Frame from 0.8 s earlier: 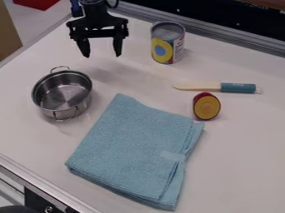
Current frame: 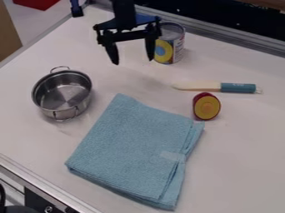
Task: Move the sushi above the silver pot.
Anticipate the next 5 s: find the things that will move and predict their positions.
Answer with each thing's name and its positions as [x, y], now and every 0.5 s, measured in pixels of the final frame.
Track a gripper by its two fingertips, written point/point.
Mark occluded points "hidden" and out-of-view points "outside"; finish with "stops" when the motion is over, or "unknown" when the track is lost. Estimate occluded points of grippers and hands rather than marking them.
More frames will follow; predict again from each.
red and yellow toy sushi: [207, 106] [207, 106] [207, 106] [208, 107] [209, 107] [194, 96] [168, 76] [142, 57] [98, 52] [102, 58] [103, 60]
black robot gripper: [116, 64]/[151, 60] [163, 76]/[201, 68] [192, 94]/[229, 88] [191, 104]/[227, 99] [191, 115]/[226, 111] [176, 107]/[209, 103] [151, 88]/[183, 84] [127, 69]/[157, 64] [86, 64]/[114, 58] [90, 69]/[117, 63] [90, 68]/[119, 62]

